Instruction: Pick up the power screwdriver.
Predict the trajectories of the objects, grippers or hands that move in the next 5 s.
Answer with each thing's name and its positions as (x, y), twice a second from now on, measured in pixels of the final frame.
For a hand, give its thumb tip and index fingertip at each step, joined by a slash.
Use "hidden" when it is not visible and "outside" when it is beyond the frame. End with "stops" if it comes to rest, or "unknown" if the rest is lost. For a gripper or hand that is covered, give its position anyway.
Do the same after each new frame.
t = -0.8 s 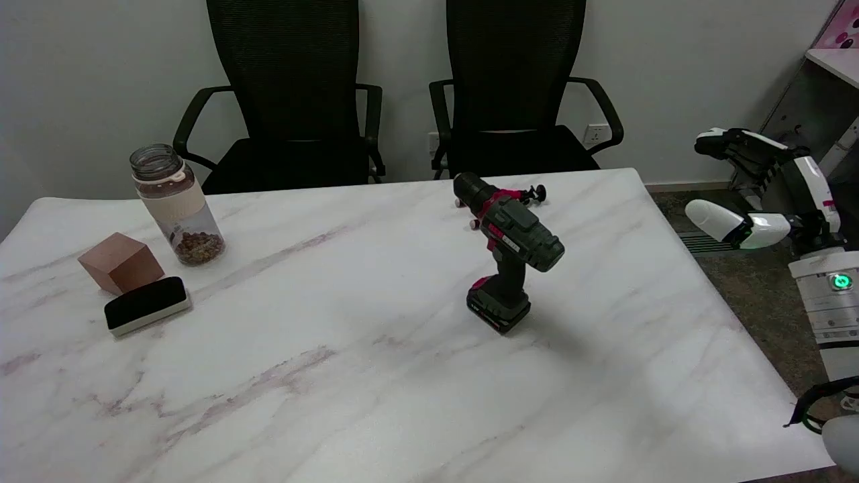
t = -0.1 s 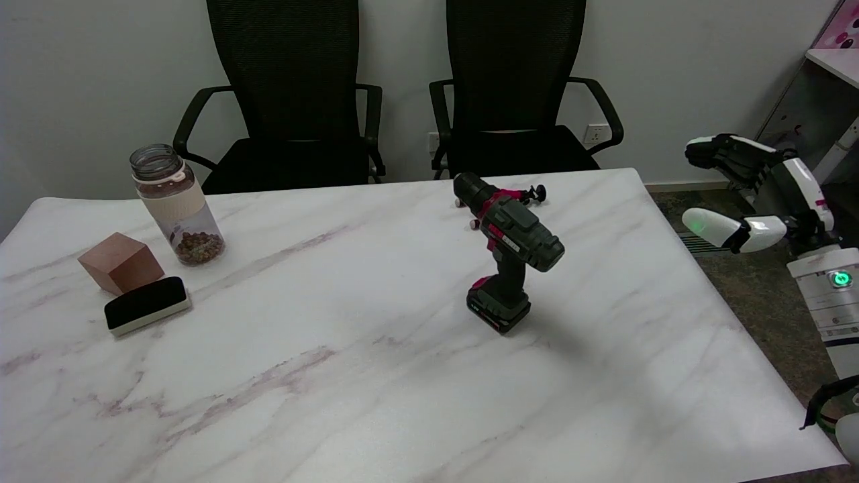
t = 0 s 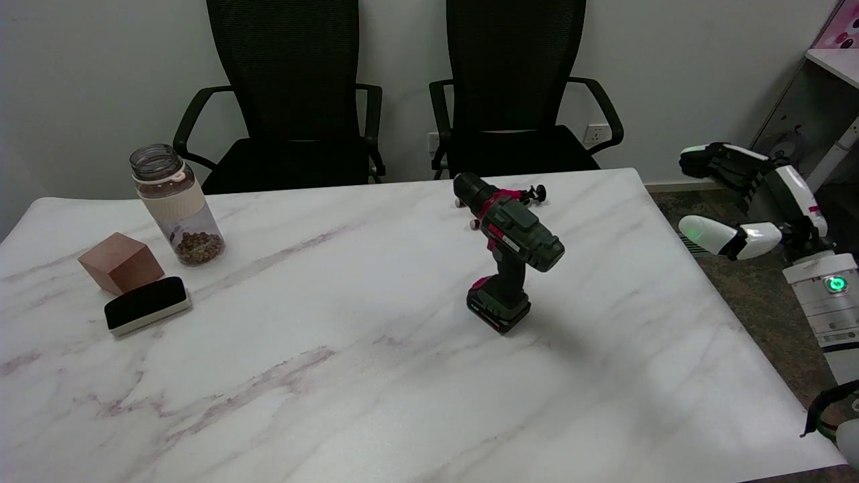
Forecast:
black and white robot hand: (680, 224)/(680, 156) (655, 264)/(648, 192) (611, 293)/(608, 220) (580, 305)/(581, 230) (555, 307)/(566, 229) (534, 301)/(559, 222) (516, 296)/(548, 218) (500, 292)/(536, 218) (483, 287)/(523, 217) (474, 276)/(511, 220) (466, 264)/(499, 223)

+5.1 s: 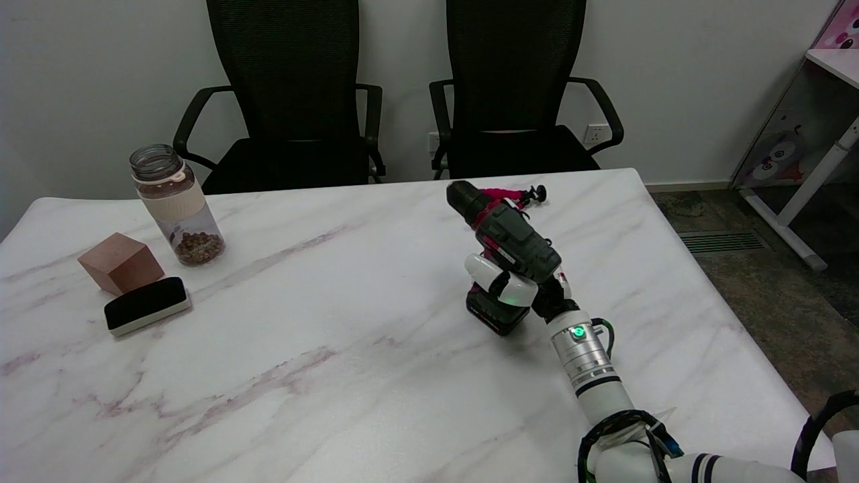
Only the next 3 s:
dark green and red power screwdriver: (505, 256) (509, 255) (511, 252) (512, 246) (511, 226) (507, 198) (501, 166)
black and white robot hand: (467, 262)/(497, 224) (471, 258)/(491, 228) (471, 247)/(490, 229) (472, 233)/(490, 221) (469, 212)/(488, 201) (464, 184)/(482, 174) (456, 153)/(475, 143)

